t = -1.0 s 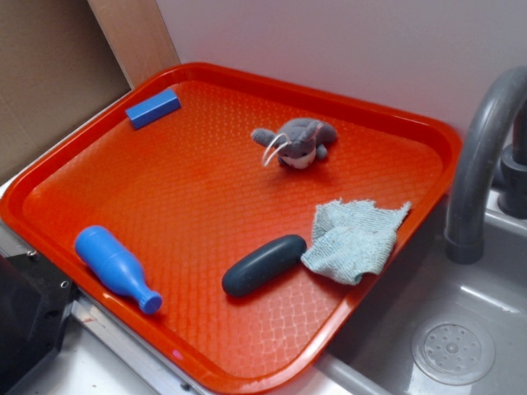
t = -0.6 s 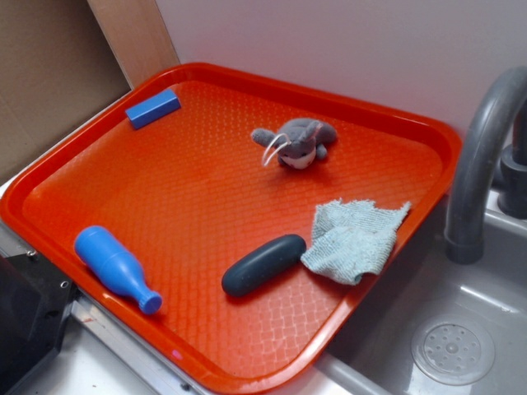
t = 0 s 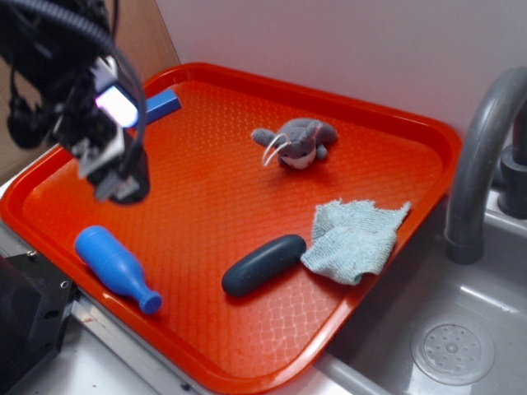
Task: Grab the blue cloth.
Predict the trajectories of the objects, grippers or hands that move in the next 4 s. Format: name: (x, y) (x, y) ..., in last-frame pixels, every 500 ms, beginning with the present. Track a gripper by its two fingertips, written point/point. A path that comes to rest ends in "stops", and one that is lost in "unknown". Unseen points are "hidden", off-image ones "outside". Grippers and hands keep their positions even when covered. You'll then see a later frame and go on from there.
light blue cloth: (353, 239) (353, 239) (353, 239) (353, 239) (355, 241) (360, 243) (379, 235) (398, 212) (331, 200)
dark green toy cucumber: (263, 265) (263, 265) (263, 265) (263, 265) (264, 266) (265, 267) (270, 270) (274, 276) (246, 285)
red plastic tray: (231, 216) (231, 216) (231, 216) (231, 216) (231, 217) (232, 218) (237, 221) (246, 226) (246, 226)
blue toy bottle: (115, 267) (115, 267) (115, 267) (115, 267) (116, 268) (118, 269) (123, 272) (131, 278) (131, 278)
blue rectangular block: (153, 109) (153, 109) (153, 109) hidden (153, 109) hidden hidden (165, 113) (165, 113)
gray plush animal: (296, 142) (296, 142) (296, 142) (296, 142) (297, 143) (298, 143) (304, 145) (314, 148) (314, 148)
robot's right gripper: (140, 109)/(147, 162) (144, 126)/(131, 187) (192, 148)/(185, 215) (302, 191)/(301, 268) (331, 220)/(330, 290) (337, 246)/(328, 325) (376, 225)/(378, 295) (381, 230)/(387, 265) (311, 201)/(316, 216)

